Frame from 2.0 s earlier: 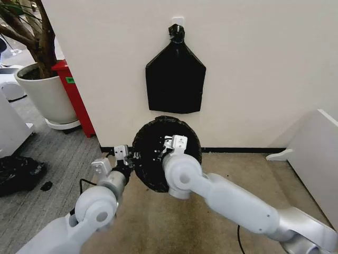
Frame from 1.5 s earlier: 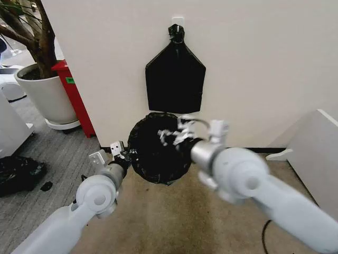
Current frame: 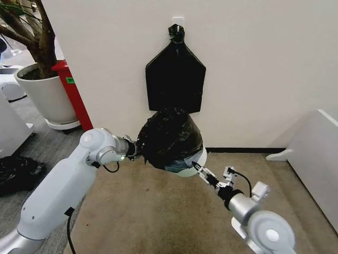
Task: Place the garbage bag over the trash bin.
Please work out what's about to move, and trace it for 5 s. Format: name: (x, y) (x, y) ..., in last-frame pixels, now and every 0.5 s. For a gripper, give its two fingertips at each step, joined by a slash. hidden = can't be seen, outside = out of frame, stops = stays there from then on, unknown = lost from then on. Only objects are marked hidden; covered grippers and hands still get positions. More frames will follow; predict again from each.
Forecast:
white trash bin: (173, 143) (173, 146) (172, 146) (172, 146) (173, 146) (172, 143) (173, 141) (176, 144) (178, 144) (182, 153) (183, 153)
black garbage bag: (170, 140) (169, 143) (169, 144) (169, 144) (170, 143) (167, 140) (168, 140) (172, 144) (175, 144) (180, 153) (180, 154)
robot's left gripper: (149, 151)/(149, 151) (148, 154)/(148, 154) (148, 154)/(148, 154) (147, 154)/(147, 154) (148, 153)/(148, 153) (148, 152)/(148, 152) (148, 150)/(149, 149) (152, 148)/(152, 148) (153, 137)/(153, 137) (157, 138)/(157, 138) (157, 137)/(157, 137)
robot's right gripper: (206, 172)/(194, 162) (204, 180)/(191, 171) (206, 172)/(193, 161) (196, 173)/(183, 162) (197, 178)/(184, 168) (199, 178)/(185, 169) (197, 176)/(182, 167) (237, 141)/(225, 129) (231, 127)/(221, 120) (218, 123)/(206, 116) (222, 130)/(209, 123)

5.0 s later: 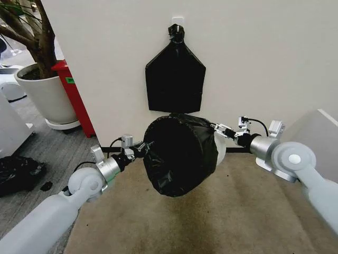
white trash bin: (183, 153) (181, 151) (178, 164) (179, 171) (181, 175) (180, 172) (175, 165) (170, 157) (177, 169) (187, 179) (190, 185)
black garbage bag: (180, 154) (177, 152) (177, 164) (178, 171) (180, 175) (179, 172) (174, 165) (170, 157) (177, 169) (187, 178) (191, 184)
robot's left gripper: (157, 137)/(157, 137) (155, 137)/(155, 137) (158, 141)/(158, 141) (160, 143)/(160, 143) (162, 148)/(162, 148) (162, 145)/(162, 145) (154, 142)/(154, 143) (145, 151)/(145, 151) (152, 168)/(152, 168) (164, 174)/(164, 174) (166, 178)/(166, 178)
robot's right gripper: (222, 130)/(209, 123) (223, 126)/(210, 118) (212, 120)/(197, 117) (208, 137)/(194, 138) (212, 138)/(198, 137) (214, 134)/(200, 132) (225, 125)/(212, 118) (245, 137)/(231, 133) (246, 152)/(227, 152) (256, 155)/(234, 154) (259, 152)/(237, 151)

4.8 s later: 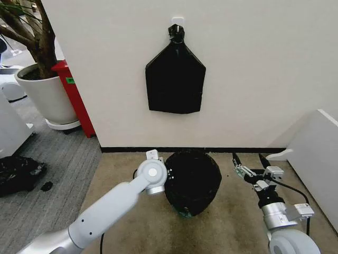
black garbage bag: (192, 183) (189, 185) (187, 186) stops
robot's left gripper: (167, 177)/(167, 177) (164, 179)/(164, 179) (163, 181)/(163, 181) (156, 180)/(165, 178) (148, 169)/(166, 165) (126, 134)/(144, 135) (132, 155)/(146, 164) (135, 166)/(146, 177) (145, 172)/(155, 185) (149, 173)/(159, 186) (151, 175)/(160, 188)
robot's right gripper: (258, 152)/(236, 151) (259, 151)/(237, 150) (259, 151)/(237, 150) (256, 149)/(235, 147) (255, 147)/(233, 145) (252, 148)/(230, 146) (249, 151)/(229, 149) (253, 155)/(233, 152) (252, 156)/(232, 153) stops

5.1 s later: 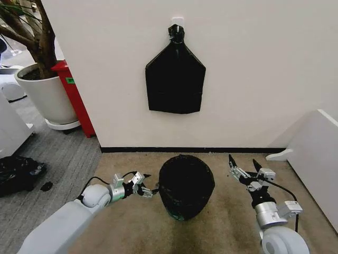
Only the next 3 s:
robot's left gripper: (150, 176)/(160, 189) (148, 184)/(158, 196) (145, 171)/(156, 182) (137, 158)/(149, 169) (79, 141)/(103, 144) (34, 179)/(69, 178) (63, 183)/(93, 184)
robot's right gripper: (251, 158)/(232, 155) (251, 157)/(231, 154) (250, 155)/(230, 152) (249, 149)/(229, 146) (252, 152)/(229, 151) (259, 163)/(234, 161) (267, 173)/(242, 171)

